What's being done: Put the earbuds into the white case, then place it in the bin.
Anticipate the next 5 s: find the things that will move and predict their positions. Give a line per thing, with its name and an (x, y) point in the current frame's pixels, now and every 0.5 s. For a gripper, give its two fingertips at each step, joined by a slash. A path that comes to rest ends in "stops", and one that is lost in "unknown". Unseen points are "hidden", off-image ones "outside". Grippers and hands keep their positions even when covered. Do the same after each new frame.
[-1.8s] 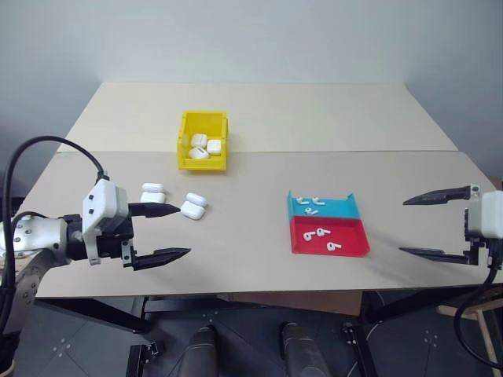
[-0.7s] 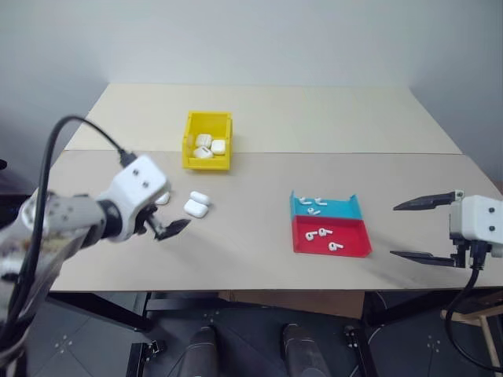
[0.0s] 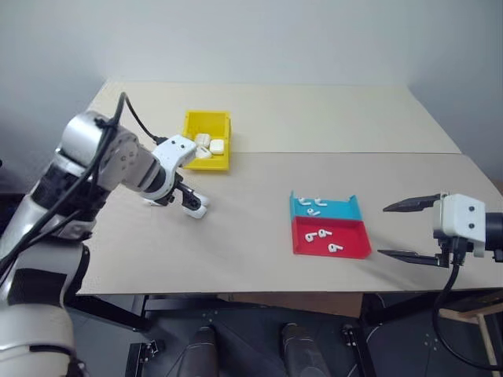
white earbud charging case: (196, 205) (196, 205) (196, 205) (196, 205) (196, 205) (210, 182) (232, 185) (245, 206) (258, 228) stops
left gripper: (167, 196)/(198, 207) (178, 200)/(204, 209) (182, 203)/(206, 211) (184, 204)/(208, 214) (187, 204)/(208, 214) (202, 179)/(223, 193) (224, 177)/(246, 199) (239, 195)/(259, 222) (254, 212)/(273, 246) (257, 211)/(275, 244) (257, 210)/(276, 243)
right gripper: (382, 210)/(377, 251) (383, 215)/(378, 254) (382, 220)/(376, 259) (382, 222)/(375, 260) (382, 222)/(375, 260) (383, 208)/(377, 248) (373, 207)/(371, 246) (357, 222)/(355, 253) (341, 238)/(339, 260) (338, 242)/(337, 257) (338, 245)/(337, 254)

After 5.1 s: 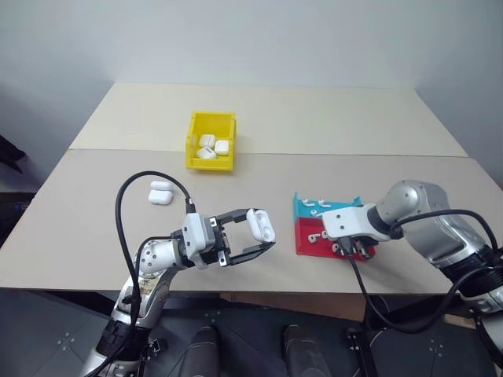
white earbud charging case: (261, 225) (260, 225) (275, 209) (280, 213) (280, 213) (281, 214) (271, 224) (260, 230) stops
white earbud: (336, 248) (336, 248) (336, 171) (312, 166) (291, 189) (284, 202) (274, 214) (262, 220) stops
left gripper: (257, 210)/(276, 243) (256, 210)/(275, 241) (272, 191)/(293, 231) (275, 194)/(296, 238) (275, 194)/(296, 238) (277, 195)/(296, 239) (267, 205)/(284, 246) (256, 212)/(273, 248) stops
right gripper: (338, 246)/(337, 253) (338, 246)/(337, 252) (336, 163)/(332, 179) (311, 154)/(309, 173) (289, 178)/(289, 197) (282, 182)/(282, 211) (310, 162)/(308, 191) (327, 177)/(325, 197) (326, 190)/(325, 205) (323, 195)/(323, 210) (320, 197)/(321, 208)

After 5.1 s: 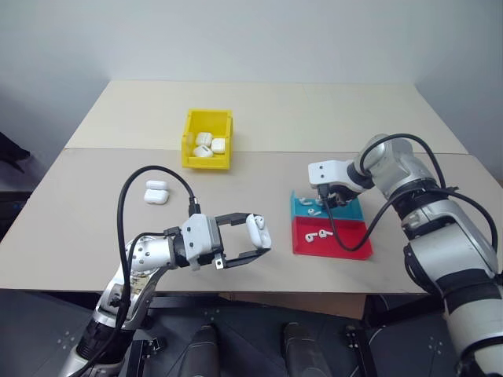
white earbud charging case: (259, 232) (258, 232) (258, 232) (258, 230) (281, 196) (291, 196) (293, 192) (291, 190) (290, 191) (290, 193) (303, 189)
white earbud: (260, 222) (259, 222) (259, 222) (259, 220) (281, 187) (294, 186) (296, 183) (295, 180) (293, 182) (291, 184) (305, 181)
white earbud: (321, 203) (319, 202) (317, 201) (316, 189) (335, 133) (333, 167) (316, 181) (304, 188) (300, 194) (297, 199) (310, 197)
left gripper: (255, 214)/(271, 249) (254, 214)/(270, 248) (254, 214)/(270, 248) (254, 212)/(271, 246) (275, 181)/(295, 215) (286, 177)/(307, 222) (288, 174)/(309, 220) (287, 172)/(309, 217) (286, 174)/(306, 217) (285, 177)/(304, 217) (297, 174)/(315, 211)
right gripper: (320, 197)/(321, 207) (318, 198)/(319, 206) (317, 198)/(318, 205) (316, 186)/(316, 194) (337, 128)/(331, 141) (336, 159)/(327, 175) (319, 173)/(310, 189) (307, 181)/(299, 197) (315, 176)/(307, 195) (332, 165)/(326, 189) (313, 160)/(311, 164)

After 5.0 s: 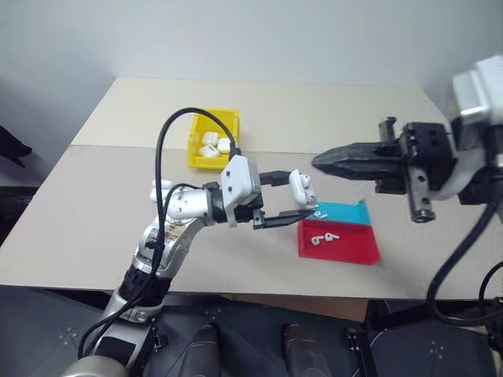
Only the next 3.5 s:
white earbud charging case: (303, 189) (310, 192) (312, 193) (290, 152) (242, 102) (218, 124) (215, 140) (213, 150)
left gripper: (297, 174)/(315, 211) (305, 175)/(322, 213) (307, 175)/(324, 212) (283, 139)/(303, 166) (231, 100)/(255, 108) (210, 124)/(231, 134) (218, 144)/(237, 167) (210, 174)/(225, 208)
right gripper: (313, 160)/(311, 164) (288, 189)/(287, 193) (292, 184)/(290, 188) (319, 162)/(318, 166) (339, 163)/(338, 166) (343, 176)/(342, 179) (359, 187)/(358, 190) (387, 196)/(386, 199)

